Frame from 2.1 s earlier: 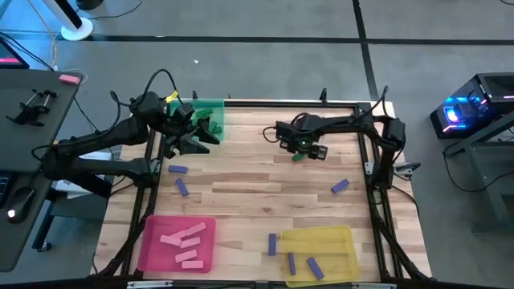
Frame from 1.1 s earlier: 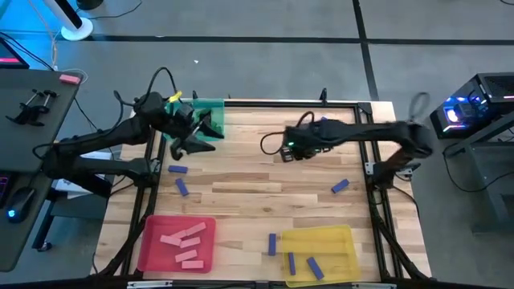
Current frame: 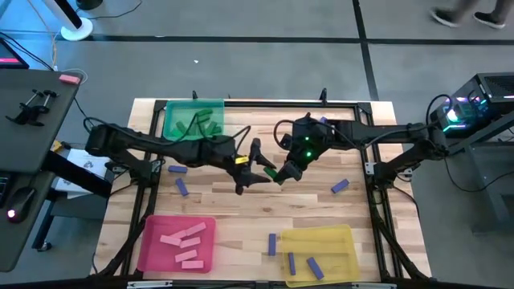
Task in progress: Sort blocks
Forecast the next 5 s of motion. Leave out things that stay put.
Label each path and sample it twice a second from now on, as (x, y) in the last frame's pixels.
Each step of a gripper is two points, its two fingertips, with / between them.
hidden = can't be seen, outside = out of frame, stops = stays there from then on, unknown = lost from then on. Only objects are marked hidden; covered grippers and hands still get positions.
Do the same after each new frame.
green block: (273, 175) (272, 177) (249, 158) (214, 135) hidden hidden hidden hidden hidden hidden hidden
blue block: (340, 186) (340, 186) (340, 186) (340, 186) (340, 186) hidden hidden hidden (293, 189) (296, 231) hidden
robot's left gripper: (276, 168)/(271, 180) (275, 177)/(274, 179) (246, 151)/(246, 153) (196, 120)/(198, 121) (194, 124)/(202, 127) (218, 130)/(221, 136) (220, 137)/(219, 142) (220, 139)/(218, 144) (214, 121)/(207, 129) (220, 122)/(215, 128) (220, 121)/(214, 125)
robot's right gripper: (276, 178)/(276, 177) (276, 181)/(276, 180) (285, 164)/(289, 161) (287, 141)/(294, 137) (289, 146)/(295, 141) (313, 197)/(323, 194) (336, 188)/(347, 193) (333, 186)/(343, 192) (316, 182)/(318, 182) (293, 246)/(294, 245) (312, 270)/(314, 269)

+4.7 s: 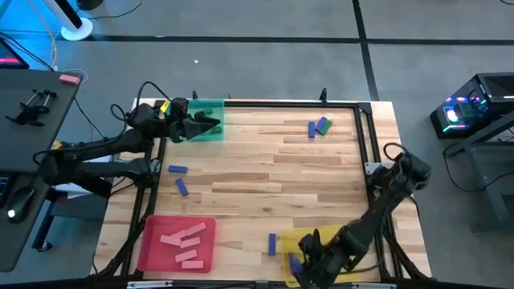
blue block: (298, 267) hidden hidden (316, 270) stops
blue block: (312, 129) (312, 129) (312, 129) hidden hidden hidden (309, 127) (303, 117) (296, 148) (301, 228) (319, 257)
robot's left gripper: (220, 122)/(214, 126) (221, 124)/(214, 128) (221, 124)/(214, 129) (229, 116)/(224, 121) (225, 107)/(220, 112) (225, 106)/(220, 110) (225, 106)/(220, 111) (224, 109)/(219, 114) (226, 110)/(220, 115) (237, 131)/(231, 136) (240, 147)/(234, 152)
robot's right gripper: (302, 274)/(304, 273) (314, 274)/(320, 269) (311, 267)/(321, 259) (304, 134)/(316, 132) (311, 134)/(321, 135) (309, 134)/(319, 135) (309, 138)/(316, 139) (313, 133)/(315, 133) (288, 140)/(289, 139) (316, 249)/(317, 248) (318, 268)/(322, 265)

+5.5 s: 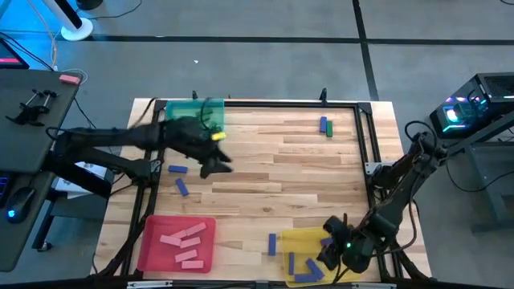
blue block: (177, 169) (177, 169) (177, 169) (181, 165) (201, 148) (220, 131) (237, 120) (244, 129) (250, 139) (253, 141) (258, 139)
robot's left gripper: (235, 161)/(235, 169) (179, 159)/(183, 170) (181, 159)/(183, 170) (186, 162)/(185, 173) (181, 164)/(180, 173) (200, 159)/(200, 161) (232, 106)/(230, 109) (237, 148)/(233, 151) (250, 139)/(247, 142) (251, 133)/(249, 136) (252, 133)/(250, 136)
robot's right gripper: (318, 260)/(327, 251) (307, 237)/(317, 229) (301, 228)/(311, 221) (299, 225)/(309, 219) (299, 224)/(309, 218) (298, 230)/(307, 223) (273, 189)/(281, 179) (253, 185)/(252, 173) (257, 166)/(254, 154) (258, 159)/(255, 148) (256, 151)/(256, 150)

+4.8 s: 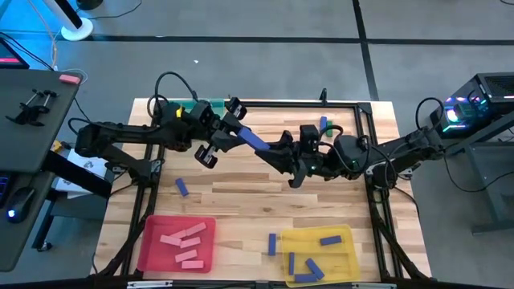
blue block: (254, 140) (264, 139) (288, 156) (307, 212) (326, 267) (330, 265) (334, 264) stops
robot's left gripper: (252, 132)/(250, 135) (257, 131)/(254, 137) (255, 132)/(252, 137) (242, 140)/(240, 143) (243, 136)/(241, 138) (242, 169)/(240, 173) (189, 178)/(183, 188) (194, 188)/(187, 198) (187, 187)/(183, 198) (185, 187)/(182, 198) (190, 189)/(189, 191)
robot's right gripper: (257, 151)/(256, 147) (257, 153)/(256, 152) (281, 165)/(282, 164) (313, 248)/(314, 248) (328, 272)/(332, 270) (324, 262)/(332, 256) (307, 235)/(316, 229) (301, 228)/(310, 222) (298, 224)/(307, 218) (297, 222)/(306, 217) (295, 221)/(304, 215)

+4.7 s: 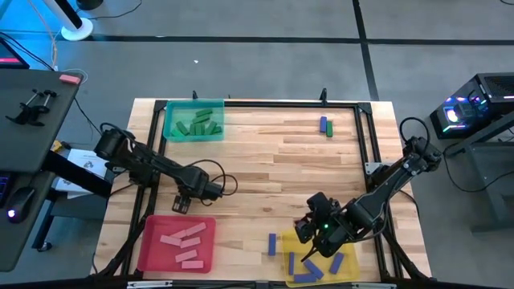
blue block: hidden (185, 188) (185, 188) (185, 188) (185, 189) hidden hidden hidden (296, 242) (298, 240) (300, 238)
robot's left gripper: (186, 186)/(182, 198) (200, 191)/(200, 191) (204, 178)/(203, 180) (188, 182)/(183, 191) (191, 183)/(186, 192) (193, 185)/(192, 187) (245, 162)/(245, 165) (303, 220)/(302, 224) (303, 243)/(301, 254) (272, 233)/(262, 247) (249, 206)/(244, 217)
robot's right gripper: (297, 221)/(306, 215) (294, 222)/(302, 216) (294, 225)/(302, 219) (291, 221)/(300, 215) (292, 219)/(300, 213) (291, 221)/(300, 215) (302, 208)/(305, 199) (317, 196)/(321, 184) (314, 194)/(317, 184) (301, 192)/(305, 184) (265, 208)/(267, 205)

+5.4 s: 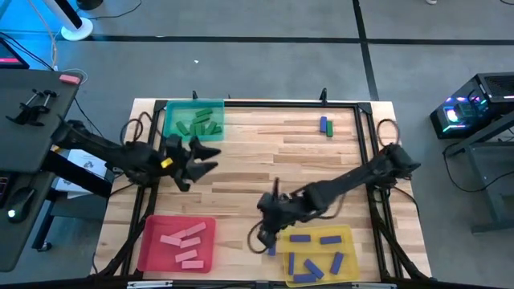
blue block: (272, 244) hidden hidden hidden hidden hidden (253, 186) (252, 186) (252, 185) (252, 185) hidden
robot's left gripper: (223, 154)/(220, 165) (224, 152)/(222, 163) (228, 155)/(227, 166) (228, 154)/(228, 165) (228, 154)/(228, 165) (228, 155)/(228, 165) (228, 155)/(227, 165) (226, 162)/(222, 174) (232, 173)/(233, 186) (253, 174)/(255, 186) (249, 184)/(252, 195)
robot's right gripper: (259, 228)/(259, 228) (270, 245)/(270, 245) (272, 242)/(272, 242) (273, 245)/(273, 245) (270, 225)/(270, 225) (265, 195)/(265, 195) (255, 184)/(255, 184) (255, 167)/(255, 167) (298, 161)/(298, 161) (319, 175)/(319, 175) (299, 176)/(299, 176)

